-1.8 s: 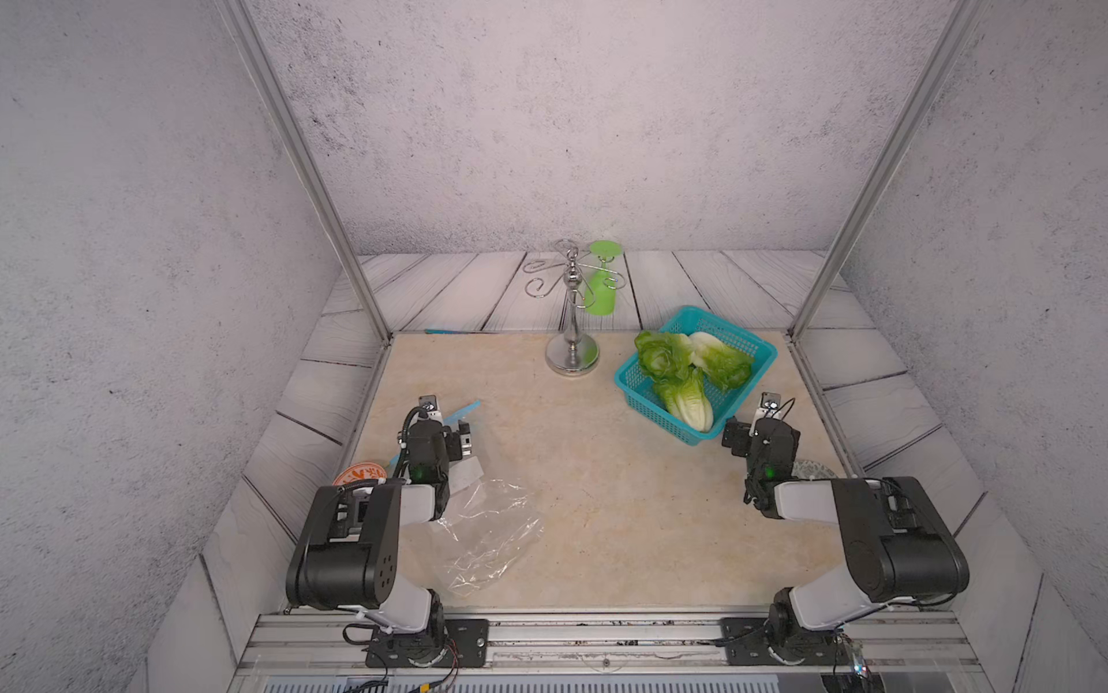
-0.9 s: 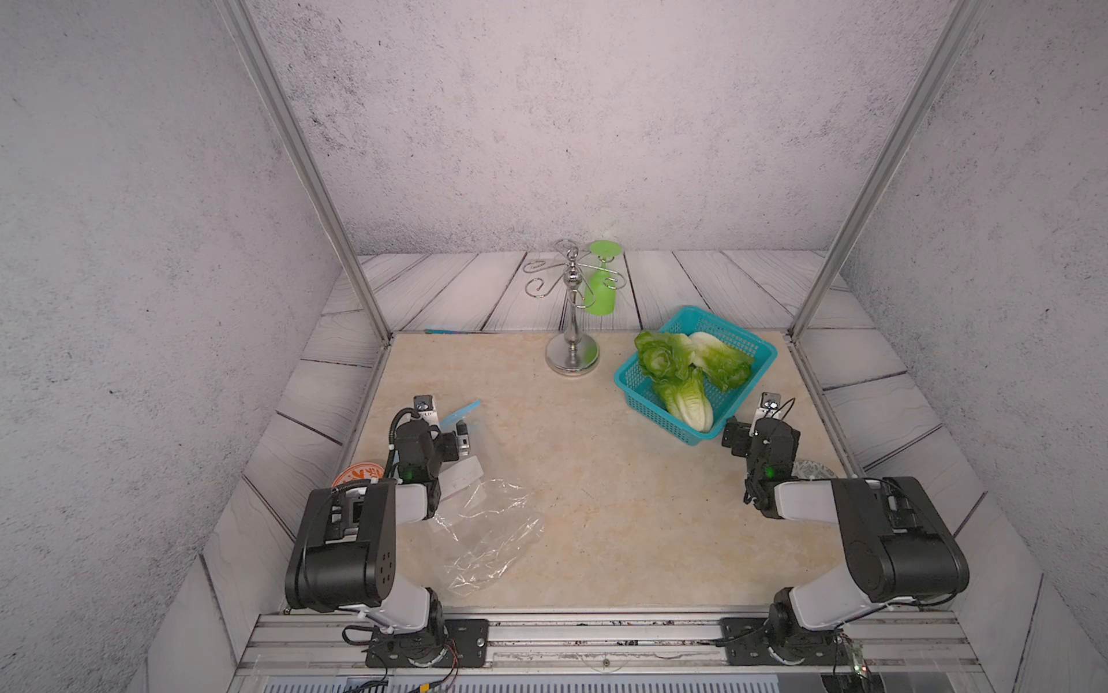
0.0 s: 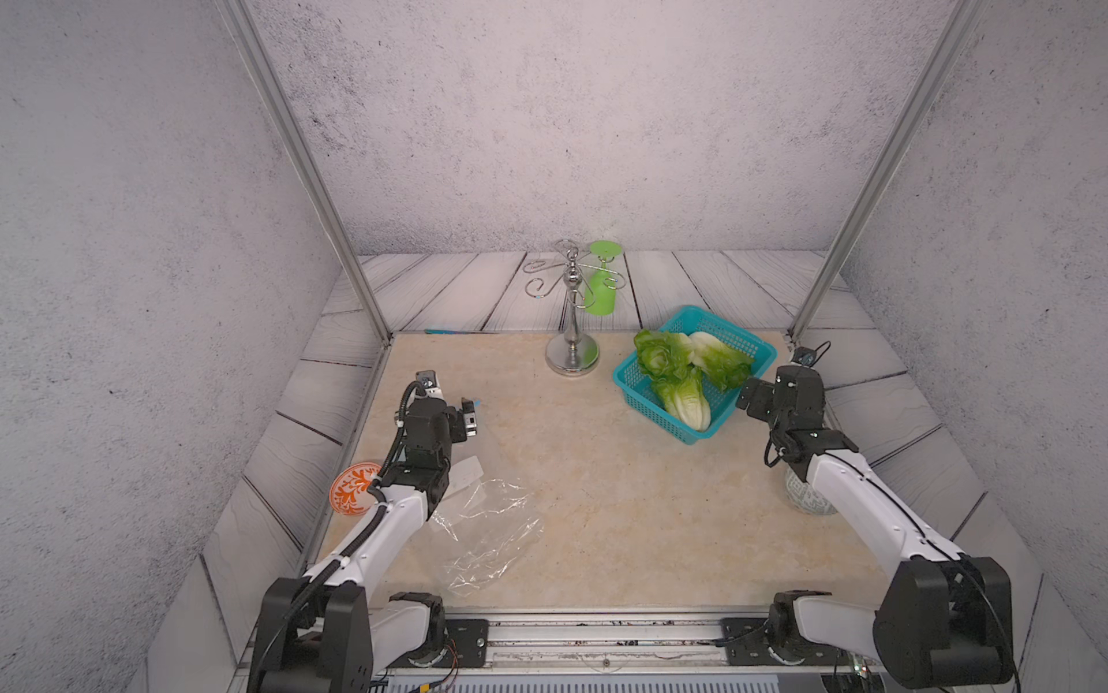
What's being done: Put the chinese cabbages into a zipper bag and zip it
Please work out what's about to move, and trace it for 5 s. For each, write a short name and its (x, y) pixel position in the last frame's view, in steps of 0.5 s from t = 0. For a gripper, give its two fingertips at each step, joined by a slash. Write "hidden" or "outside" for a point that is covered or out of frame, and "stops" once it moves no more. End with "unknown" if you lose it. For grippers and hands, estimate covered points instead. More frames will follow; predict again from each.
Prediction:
clear zipper bag with yellow slider: (464, 492) (464, 492) (464, 492) (464, 492) (464, 492) (500, 499) (529, 493) (533, 471) stops
clear zipper bag with blue strip: (469, 499) (469, 499) (469, 499) (469, 499) (469, 499) (506, 507) (540, 514) (557, 516) stops
robot's left gripper: (414, 409)/(461, 401) (409, 383)/(450, 369) (435, 398)/(474, 391) (431, 420)/(466, 409) (435, 414)/(468, 402) (439, 414)/(466, 404) (456, 420)/(482, 408) (452, 448)/(477, 432) (460, 475)/(482, 458) (448, 475)/(471, 460) (464, 471)/(479, 459)
robot's right gripper: (751, 384)/(798, 400) (716, 400)/(752, 421) (713, 414)/(749, 434) (618, 422)/(662, 417) (525, 487)/(558, 479) (528, 505)/(531, 503) (601, 450)/(601, 448) (585, 423)/(599, 405) (623, 482)/(655, 480) (605, 479)/(634, 484) (585, 463)/(613, 470)

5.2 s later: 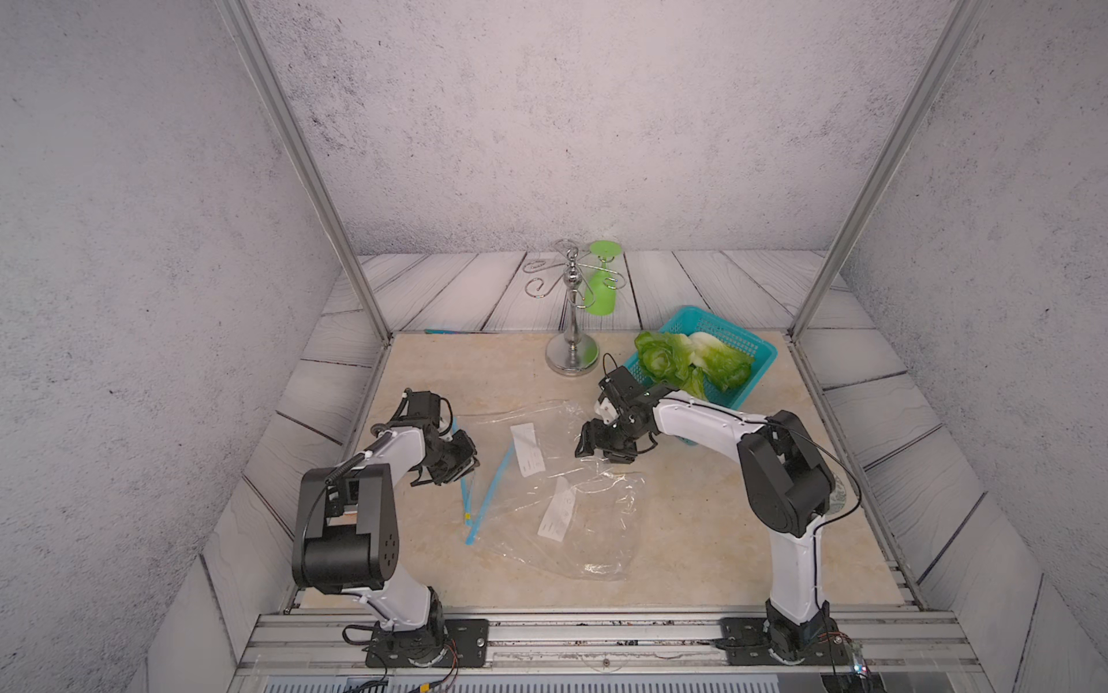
clear zipper bag with yellow slider: (537, 463) (529, 456) (501, 454) (471, 451) (460, 450) (460, 450) (474, 453) (526, 474) (558, 497) (559, 497) (567, 483)
clear zipper bag with blue strip: (561, 515) (561, 515) (534, 504) (504, 492) (493, 489) (493, 489) (496, 489) stops
robot's left gripper: (473, 468)/(479, 463) (472, 446)/(472, 445) (465, 435)/(473, 429) (463, 431)/(471, 425) (449, 421)/(459, 415) (445, 420)/(455, 414) (444, 419)/(454, 413) (457, 393)/(476, 384) (487, 458)/(509, 447) (507, 499)/(523, 489) (507, 494)/(522, 486)
robot's right gripper: (576, 454)/(602, 460) (607, 463)/(640, 466) (623, 508)/(641, 513) (555, 464)/(584, 471) (508, 410)/(535, 429) (497, 419)/(522, 437) (505, 424)/(506, 425) (598, 443)/(605, 441) (609, 444)/(641, 436) (594, 497)/(622, 505) (588, 475)/(593, 476)

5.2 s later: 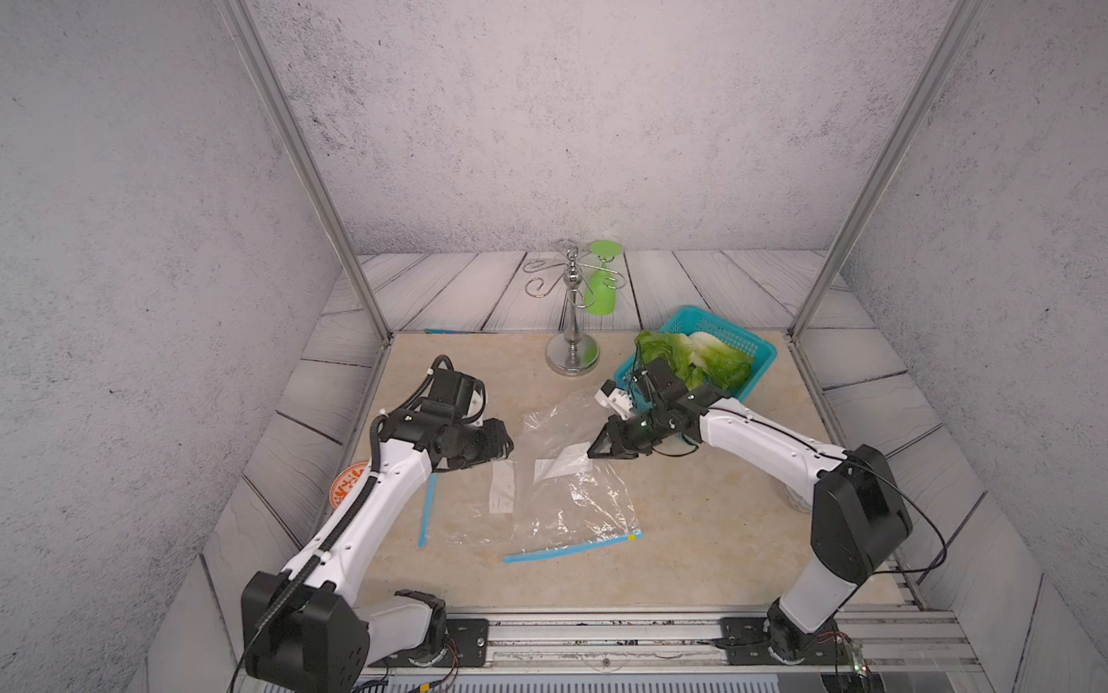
clear zipper bag with yellow slider: (570, 478) (564, 476) (559, 475) (566, 470) (556, 463) (547, 458) (547, 461) (547, 461) (546, 459) (543, 453) (544, 443)
clear zipper bag with blue strip: (504, 490) (504, 490) (504, 490) (512, 490) (512, 503) (512, 515) stops
robot's left gripper: (491, 454)/(513, 448) (521, 474)/(537, 473) (532, 506)/(546, 501) (544, 501)/(557, 495) (531, 500)/(549, 497) (564, 475)/(590, 487) (582, 481)/(605, 509) (582, 473)/(604, 503) (585, 478)/(606, 507) (589, 492)/(593, 497) (579, 438)/(580, 439)
robot's right gripper: (589, 455)/(593, 456) (589, 434)/(614, 431) (619, 499)/(643, 515) (603, 503)/(625, 533) (606, 444)/(626, 468) (615, 451)/(634, 474) (637, 456)/(655, 482) (636, 457)/(653, 482) (637, 462)/(654, 487) (638, 465)/(656, 490) (637, 439)/(650, 453)

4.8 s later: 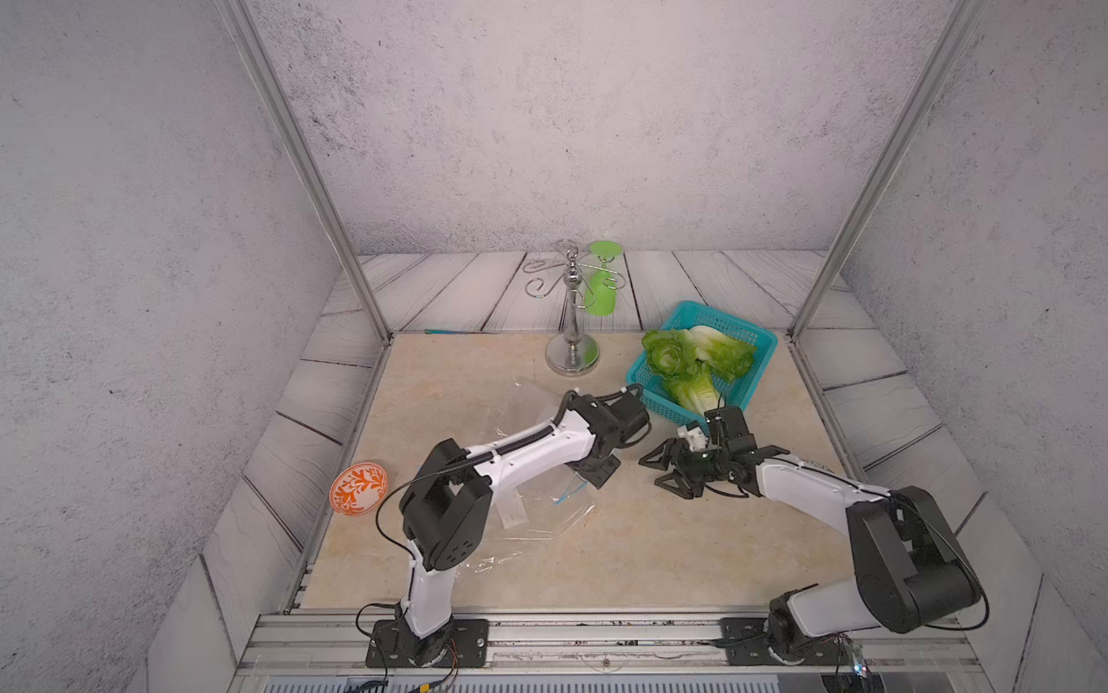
clear zipper bag with yellow slider: (542, 445) (546, 439) (550, 433) (554, 426) (556, 426) (552, 430) (545, 433) stops
chinese cabbage: (670, 352) (670, 352) (670, 352) (670, 352) (670, 352) (670, 352) (670, 352) (670, 351) (672, 341) (683, 324) (692, 342)
robot's left gripper: (583, 468)/(584, 469) (590, 432)/(591, 432) (600, 421)/(601, 422) (595, 421)/(596, 421) (589, 415)/(590, 415) (574, 409)/(575, 409) (579, 422)/(580, 423) (577, 423)/(578, 423) stops
robot's right gripper: (641, 462)/(655, 481) (623, 416)/(638, 429) (611, 431)/(628, 442) (617, 414)/(639, 427) (612, 430)/(635, 441) (606, 430)/(634, 435) (682, 352)/(722, 367) (670, 353)/(709, 357) (680, 351)/(686, 352) (689, 340)/(691, 345) (714, 356)/(739, 381)

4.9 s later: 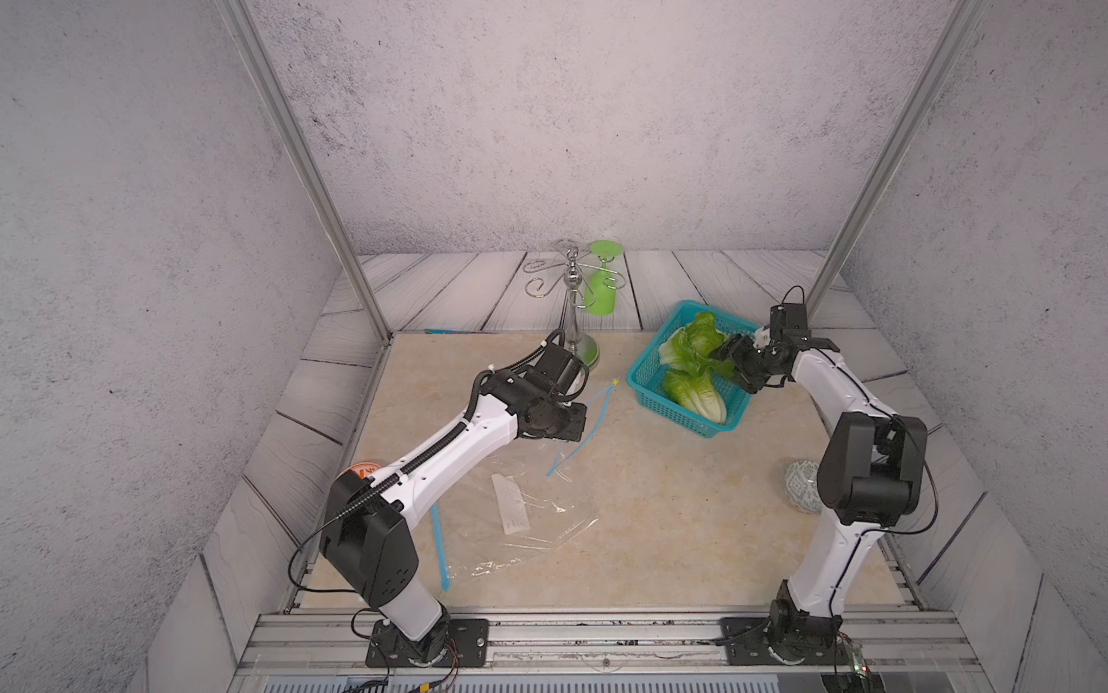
clear zipper bag with yellow slider: (538, 438) (540, 438) (540, 439) (540, 441) (540, 441) (542, 438) (547, 431) (553, 430) (558, 430) (565, 431) (573, 435)
chinese cabbage: (692, 343) (689, 337) (687, 335) (687, 335) (687, 336) (691, 327) (703, 300) (670, 338) (654, 377) (656, 399) (659, 408)
robot's left gripper: (571, 428)/(572, 428) (573, 428)/(574, 428) (573, 429)/(574, 430) (575, 435)/(576, 435) (576, 432)/(576, 432) (575, 429)/(576, 430) (584, 417)/(585, 417) (596, 401)/(597, 401) (600, 401)/(601, 401) (609, 393)/(610, 393) (621, 413)/(622, 413)
robot's right gripper: (710, 355)/(729, 378) (706, 326)/(741, 346) (701, 324)/(738, 338) (690, 301)/(725, 314) (678, 325)/(706, 336) (688, 325)/(695, 329) (709, 291)/(715, 296) (667, 353)/(669, 358) (668, 366)/(669, 371) (670, 393)/(672, 398) (676, 396)/(677, 401)

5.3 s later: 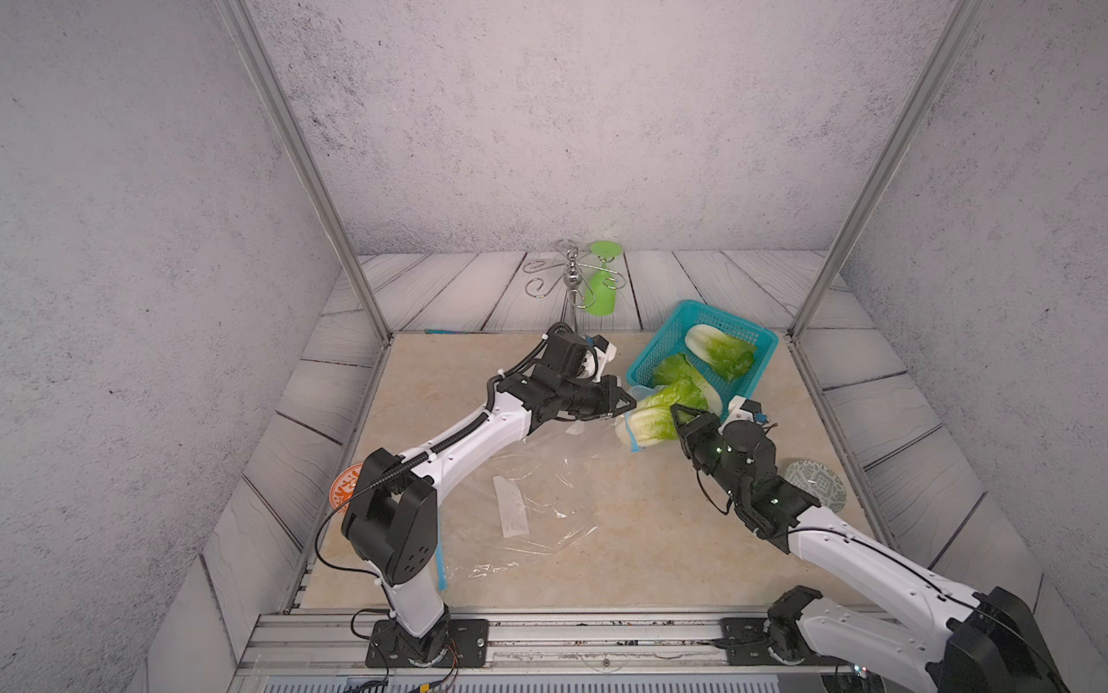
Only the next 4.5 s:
clear zipper bag with yellow slider: (578, 438) (583, 442) (583, 446) (586, 449) (597, 450) (595, 453) (593, 455) stops
chinese cabbage: (660, 418) (646, 430) (646, 434) (655, 430) (642, 432) (628, 450) (621, 464) (617, 466) stops
robot's left gripper: (634, 404)/(635, 404) (643, 406)/(644, 406) (640, 420)/(641, 420) (643, 441)/(643, 441) (650, 430)/(651, 430) (643, 420)/(644, 420) (641, 419)/(642, 419) (651, 438)/(652, 438) (642, 435)/(642, 435) (631, 435)/(632, 435)
robot's right gripper: (675, 406)/(678, 415) (654, 417)/(666, 433) (653, 427)/(657, 433) (666, 421)/(666, 427) (655, 421)/(655, 427) (639, 428)/(640, 433) (630, 445)/(632, 450) (624, 431)/(628, 440) (616, 433)/(635, 460) (636, 433)/(660, 458)

